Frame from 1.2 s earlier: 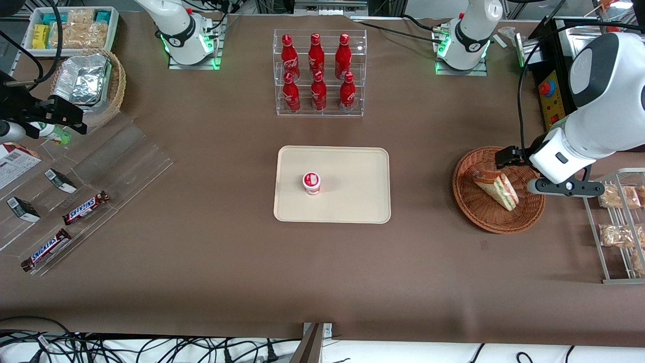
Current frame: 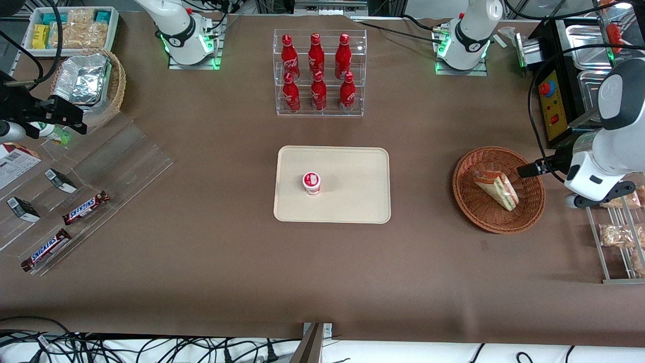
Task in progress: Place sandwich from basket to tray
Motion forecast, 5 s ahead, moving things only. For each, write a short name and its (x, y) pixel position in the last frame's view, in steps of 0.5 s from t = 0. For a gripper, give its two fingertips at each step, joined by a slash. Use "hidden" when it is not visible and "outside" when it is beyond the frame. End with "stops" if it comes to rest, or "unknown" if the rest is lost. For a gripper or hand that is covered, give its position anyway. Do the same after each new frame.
wrapped triangular sandwich: (496, 189) (496, 189) (496, 189) (496, 189) (496, 189) (496, 190) (496, 190) (492, 189) (482, 187) (444, 183) (405, 179)
gripper: (520, 171)/(553, 161) (514, 189)/(539, 170) (507, 197)/(526, 175) (497, 196)/(516, 175) (489, 193)/(507, 173) (490, 192)/(507, 173) (493, 187)/(501, 178) (492, 187)/(501, 178) (479, 178)/(491, 171) (434, 166)/(447, 162) (394, 167)/(407, 164)

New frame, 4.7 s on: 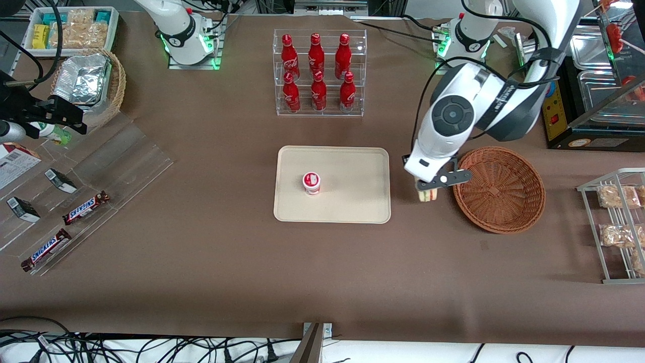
wrapped triangular sandwich: (427, 181) (387, 178) (371, 175) (363, 181) (359, 184) stops
gripper: (418, 166)/(432, 162) (378, 162)/(391, 160) (363, 162)/(375, 160) (354, 171)/(365, 169) (352, 173)/(364, 171) (351, 173)/(365, 170) (347, 173)/(370, 169) (364, 183)/(392, 175) (386, 188)/(416, 176) (423, 181)/(457, 174) (473, 188)/(509, 184)

